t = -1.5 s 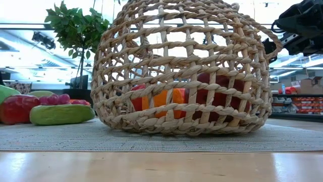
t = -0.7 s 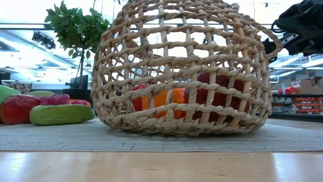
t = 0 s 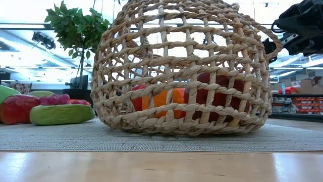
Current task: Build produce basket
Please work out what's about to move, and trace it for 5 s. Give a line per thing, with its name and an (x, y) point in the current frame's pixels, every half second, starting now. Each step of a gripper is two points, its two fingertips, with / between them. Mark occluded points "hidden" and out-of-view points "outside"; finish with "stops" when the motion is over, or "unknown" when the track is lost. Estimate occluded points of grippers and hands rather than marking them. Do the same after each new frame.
red-orange apple: hidden hidden hidden hidden hidden hidden hidden hidden (178, 2) (182, 17) (176, 51)
robot's left gripper: outside outside outside outside outside outside outside outside (167, 6)/outside (181, 23)/(188, 7) (178, 58)/(176, 49)

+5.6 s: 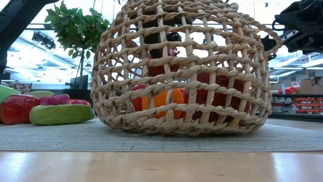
red-orange apple: (164, 67) (164, 74) (164, 77) (165, 80) hidden hidden hidden hidden hidden hidden hidden
robot's left gripper: (167, 68)/(154, 63) (163, 80)/(152, 81) (165, 79)/(157, 81) (168, 79)/(162, 80) (175, 75)/(169, 79) (174, 73)/(169, 79) (192, 11)/(192, 5) outside outside outside outside

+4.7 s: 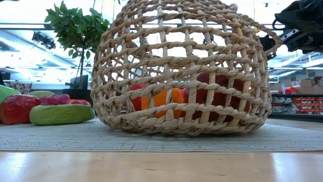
robot's left gripper: outside outside outside outside outside outside (30, 43)/outside outside outside outside outside

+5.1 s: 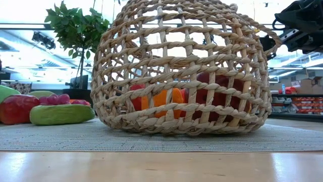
red apple: hidden (174, 3) (176, 25) (184, 17) (187, 16) (184, 23) (186, 25) (188, 31) (190, 36) (191, 41) (193, 38)
robot's left gripper: outside (174, 1)/(167, 6) (183, 16)/(165, 34) outside/(188, 12) (188, 19)/(184, 12) (182, 29)/(187, 17) (182, 30)/(194, 10) (183, 25)/(193, 4) (191, 22)/(188, 19) (196, 38)/(187, 45) (197, 34)/(189, 41)

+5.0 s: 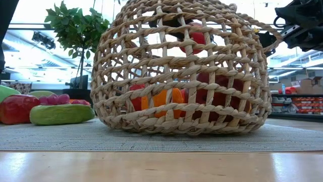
red apple: (193, 38) (192, 33) (180, 41) (170, 44) (176, 39) (177, 38) (176, 23) (174, 16) (173, 16) (175, 16) (180, 14)
robot's left gripper: (197, 34)/(189, 41) (197, 28)/(191, 37) (184, 39)/(184, 33) (169, 52)/(174, 37) (174, 44)/(174, 24) (182, 41)/(176, 37) (179, 19)/(174, 19) (178, 13)/(172, 8) (173, 18)/(166, 12) (178, 14)/(170, 13) (184, 7)/(167, 24)
robot's right gripper: (275, 12)/(247, 35) (275, 12)/(247, 35) (275, 12)/(247, 35) (275, 12)/(247, 35) (275, 12)/(247, 35) (275, 12)/(247, 35) (275, 11)/(247, 34) (238, 31)/(245, 40) (236, 59)/(243, 67) (239, 65)/(240, 73) (240, 67)/(241, 75)

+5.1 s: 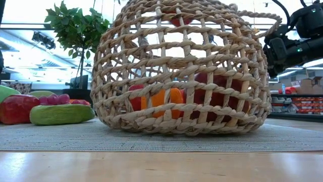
red apple: (181, 13) hidden hidden (183, 26) (182, 53) (185, 64) hidden hidden hidden hidden hidden
robot's left gripper: (187, 3)/(173, 17) outside outside (184, 28)/(184, 13) (184, 55)/(182, 49) (199, 71)/(183, 81) (204, 67)/(197, 79) (185, 7)/(186, 10) outside (69, 1)/outside outside

